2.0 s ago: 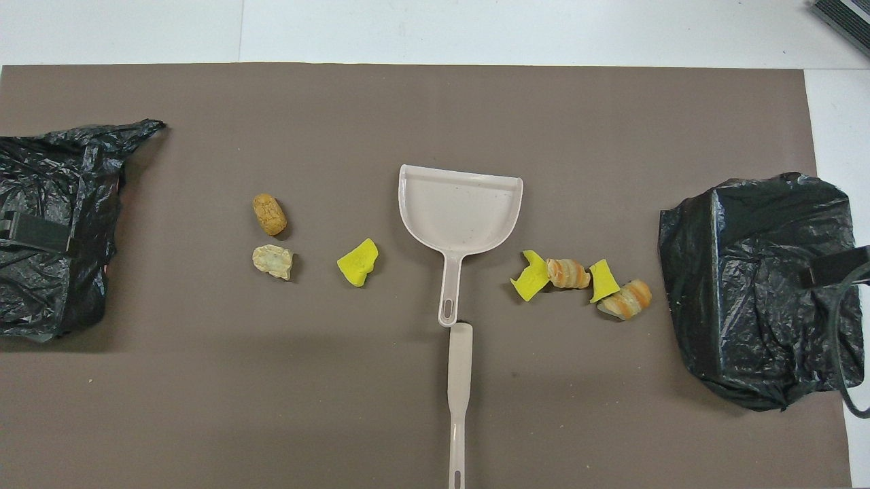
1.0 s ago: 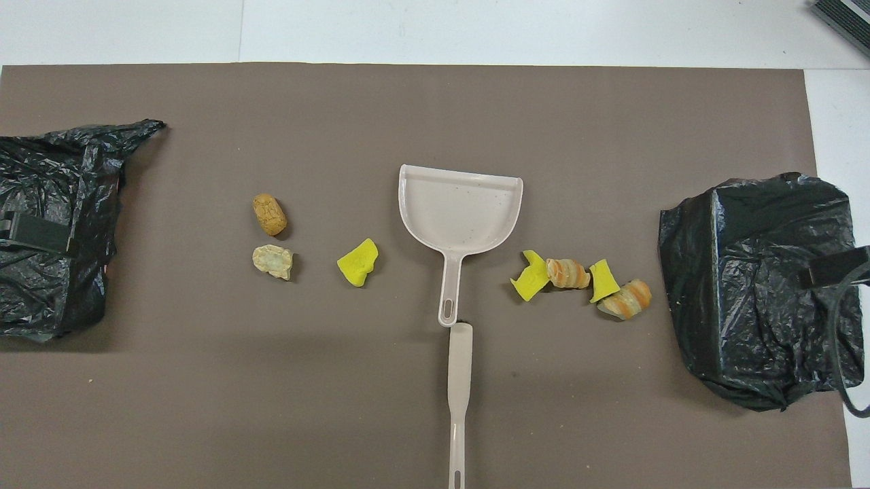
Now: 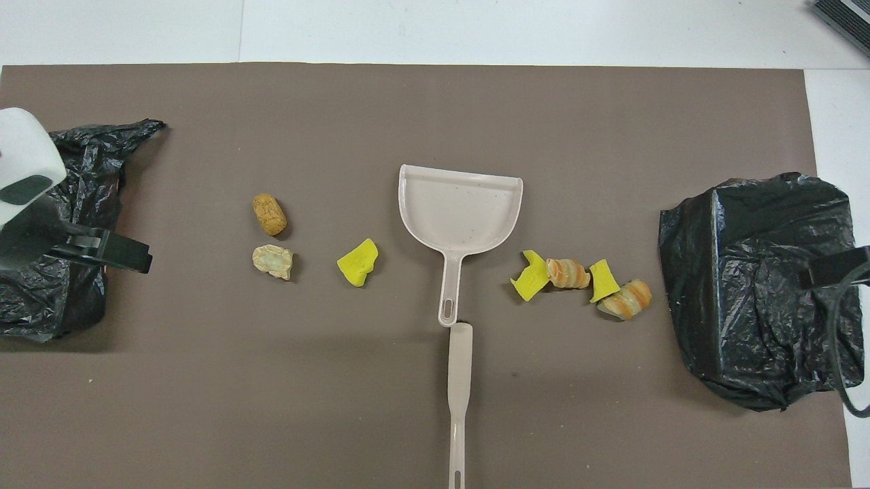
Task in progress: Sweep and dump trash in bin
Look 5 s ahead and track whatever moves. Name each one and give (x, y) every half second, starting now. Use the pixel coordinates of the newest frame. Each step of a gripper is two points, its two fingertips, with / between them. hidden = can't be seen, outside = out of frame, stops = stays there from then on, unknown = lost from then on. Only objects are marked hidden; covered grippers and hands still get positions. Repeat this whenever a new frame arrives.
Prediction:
beige hand brush: (459, 402) (459, 402) (459, 402) (459, 402) (459, 402) (459, 402) (448, 400) (404, 379) (347, 331) (291, 278) (228, 234)
robot's left gripper: (148, 265)/(76, 253) (212, 287)/(144, 268) (335, 316)/(271, 302) (425, 367)/(368, 355) (473, 428)/(421, 414) (474, 444)/(429, 432) (452, 436)/(438, 433) (405, 424)/(390, 422) (350, 362)/(334, 361) (283, 294)/(268, 295) (216, 256)/(200, 255)
robot's right gripper: outside/(807, 278) outside/(807, 278) outside/(806, 278) outside/(807, 279) outside/(807, 279) outside/(808, 280) outside/(808, 280) outside/(810, 280) outside/(795, 279) (672, 233)/(606, 242) (536, 236)/(480, 233)

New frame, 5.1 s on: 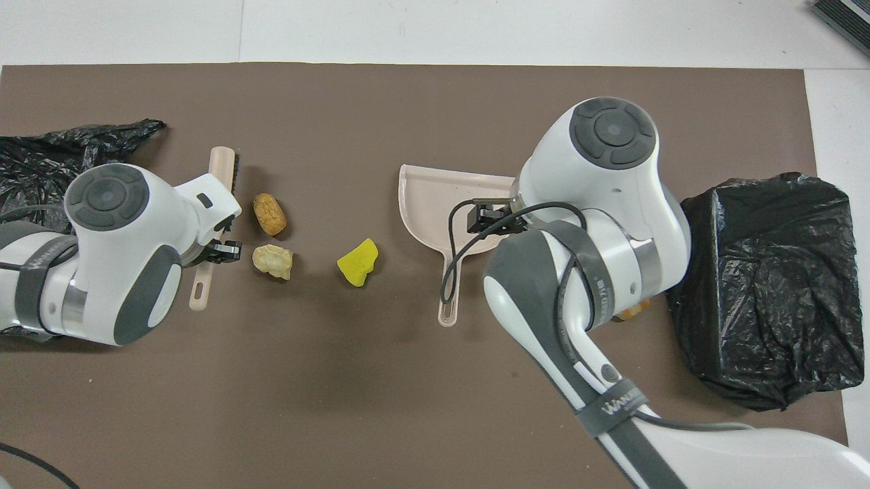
beige dustpan: (459, 223) (459, 223) (459, 223) (458, 222) (457, 218) (480, 223) (480, 245) (460, 259) (435, 277) stops
beige hand brush: (212, 224) (192, 227) (225, 254) (259, 275) (287, 286) (281, 289) (279, 295) (279, 297) (283, 299) (320, 311) (367, 327)
brown bread nugget: (269, 213) (269, 213) (281, 220) (303, 231) (328, 239) (328, 239) (328, 239) (328, 239) (328, 239) (368, 241) (422, 244)
pale bread chunk: (273, 261) (273, 261) (281, 264) (297, 269) (324, 277) (324, 277) (324, 277) (324, 277) (324, 277) (353, 287) (394, 300)
yellow-green sponge piece: (357, 262) (357, 262) (357, 262) (357, 262) (357, 262) (357, 262) (357, 262) (357, 262) (357, 262) (387, 275) (426, 292)
robot's left gripper: (201, 255)/(186, 253) (202, 268)/(188, 265) (223, 293)/(209, 289) (261, 306)/(247, 302) (286, 318)/(272, 315) (283, 319)/(269, 317) (279, 326)/(265, 323) (284, 327)/(270, 326) (288, 328)/(274, 327) (329, 343)/(316, 341) (405, 369)/(391, 367)
robot's right gripper: (515, 243)/(460, 241) (466, 270)/(415, 266) (469, 282)/(424, 279) (456, 286)/(439, 285) (490, 269)/(473, 273) (548, 253)/(540, 268) (549, 243)/(547, 261) (519, 263)/(519, 280) (504, 272)/(503, 288) stops

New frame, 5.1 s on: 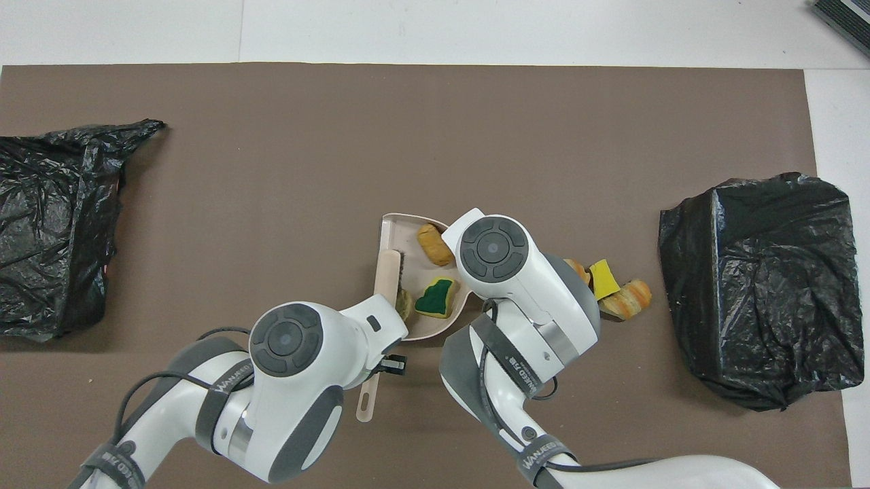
beige dustpan: (431, 278) (441, 271) (511, 234) (653, 226) (780, 257) (863, 285) (858, 308) (852, 316) (844, 313) (841, 309) (831, 303)
beige hand brush: (379, 331) (341, 290) (317, 302) (374, 354) (405, 387) (411, 399) stops
brown bread nugget: (435, 244) (450, 240) (524, 203) (668, 196) hidden hidden (855, 269) (750, 282) (735, 284) stops
pale bread chunk: (404, 303) (417, 291) (478, 255) (610, 251) (742, 285) (846, 314) (835, 335) (743, 330) (731, 335) stops
yellow-green sponge piece: (436, 296) (453, 281) (522, 250) (661, 251) hidden hidden (869, 333) (863, 322) (834, 312) (825, 310) (813, 312)
robot's left gripper: (404, 359)/(390, 357) (339, 314)/(325, 315) (327, 328)/(313, 330) (390, 384)/(375, 386) (421, 429)/(407, 430) (422, 402)/(378, 411) (374, 300)/(322, 318) (269, 233)/(209, 245) (145, 235)/(78, 234) (112, 232)/(41, 230) (67, 230)/outside
robot's right gripper: (501, 275)/(500, 291) (510, 269)/(508, 285) (592, 245)/(587, 263) (763, 261)/(755, 281) outside outside outside outside outside outside outside

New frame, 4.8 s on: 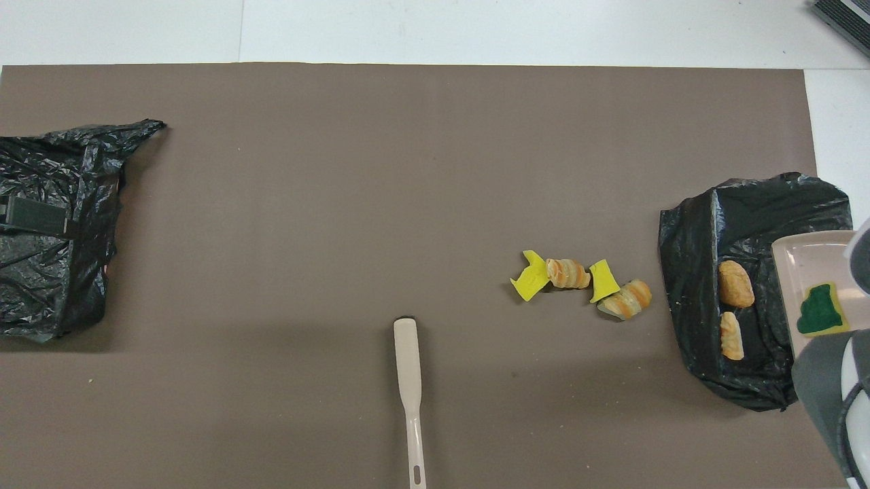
beige dustpan: (840, 307) (820, 299) (813, 296) (823, 293) (831, 283) (699, 237) (550, 189) (456, 163) (419, 170) (408, 180) (404, 182)
yellow-green sponge piece: (821, 310) (803, 314) (788, 323) (764, 330) stops
robot's right gripper: outside outside outside outside outside (789, 308)/(768, 323) (584, 264)/(564, 271) (452, 229)/(434, 231) (418, 233)/(401, 232) (415, 245)/(398, 245) (446, 245)/(398, 249)

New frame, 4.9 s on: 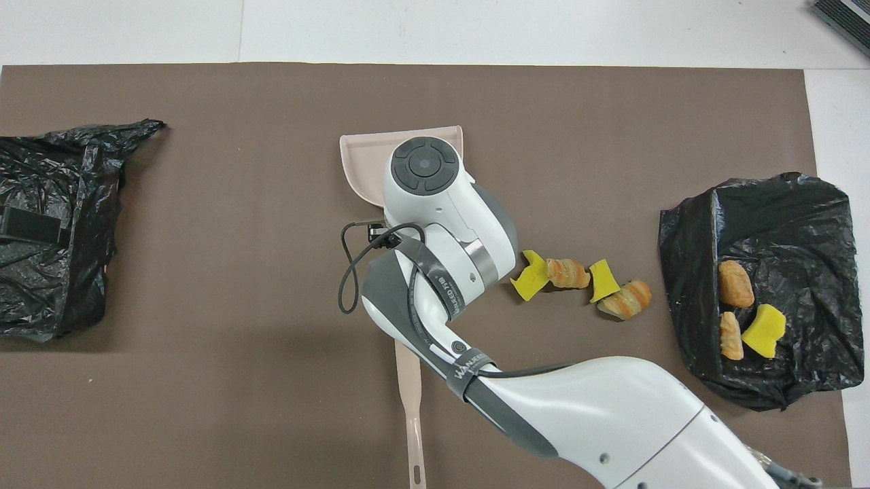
beige dustpan: (404, 182) (404, 182) (404, 182) (404, 182) (404, 182) (404, 182) (404, 182) (388, 163) (386, 160) (396, 215) (411, 252)
beige hand brush: (411, 399) (411, 399) (411, 399) (411, 399) (411, 399) (411, 399) (411, 399) (418, 395) (431, 388) (609, 332) (629, 325)
robot's left gripper: (61, 239)/outside (100, 247)/(28, 243) (203, 235)/(141, 223) (286, 223)/(228, 213) (390, 224)/(337, 219) (438, 243)/(387, 241) (419, 237)/(398, 237) (386, 217)/(368, 216) (354, 233)/(339, 224) (324, 263)/(316, 248) (344, 292)/(340, 275)
robot's right gripper: (433, 244)/(394, 246) (458, 297)/(398, 307) (457, 428)/(401, 445) (470, 447)/(416, 463) (455, 440)/(403, 455) (447, 436)/(396, 451) (433, 440)/(404, 448) (427, 434)/(413, 437) (547, 407)/(531, 407) (668, 349)/(651, 351) (673, 354)/(657, 356)

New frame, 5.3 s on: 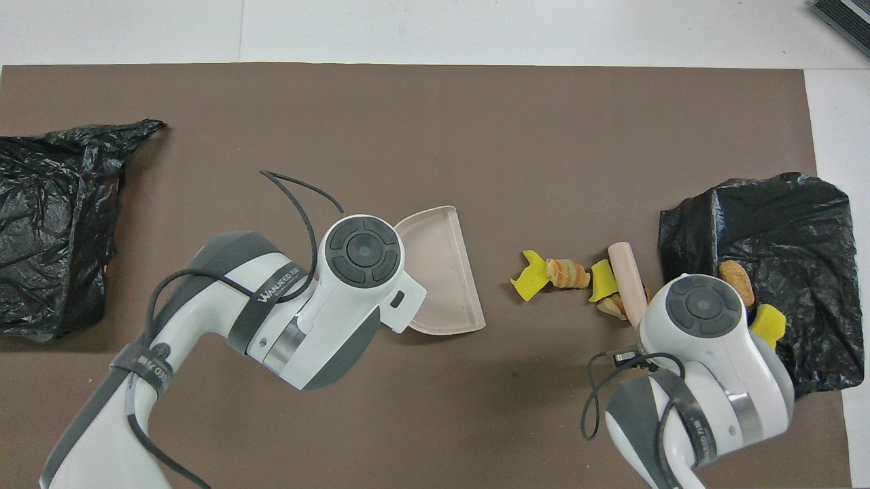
beige dustpan: (421, 277) (427, 288) (429, 291) (431, 293) (433, 296) (433, 299) (429, 302) (411, 291) (358, 255) (281, 210) (171, 204)
beige hand brush: (643, 321) (559, 324) (503, 324) (548, 313) (595, 330) (569, 349) (518, 336) (507, 323) (518, 350) (483, 408) (483, 409)
notched yellow sponge piece: (530, 276) (479, 255) (457, 241) (453, 239) (455, 240) (455, 244) (445, 252) (416, 244) (359, 207) (279, 159) (175, 149)
small striped croissant piece: (568, 273) (506, 260) (470, 254) (464, 257) (467, 259) (468, 262) (459, 268) (435, 259) (382, 221) (307, 174) (207, 167)
small yellow sponge wedge: (602, 281) (523, 284) (468, 288) (457, 292) (458, 296) (457, 300) (439, 308) (404, 303) (347, 269) (268, 227) (163, 220)
striped croissant piece: (625, 300) (551, 303) (515, 307) (518, 308) (518, 308) (516, 309) (482, 313) (435, 304) (381, 270) (306, 227) (201, 221)
robot's left gripper: (354, 299)/(351, 281) (358, 308)/(356, 290) (361, 309)/(359, 291) (363, 308)/(362, 290) (364, 310)/(363, 293) (362, 315)/(361, 298) (360, 318)/(359, 301) (346, 309)/(345, 292) (283, 274)/(282, 256) (188, 227)/(188, 208) (53, 219)/(54, 199)
robot's right gripper: (651, 357)/(636, 359) (572, 361)/(558, 364) (496, 362)/(482, 363) (570, 339)/(554, 340) (618, 386)/(602, 389) (561, 388)/(547, 390) (497, 377)/(483, 378) (524, 362)/(509, 363) (542, 405)/(525, 407) (494, 465)/(478, 467) (492, 460)/(476, 461)

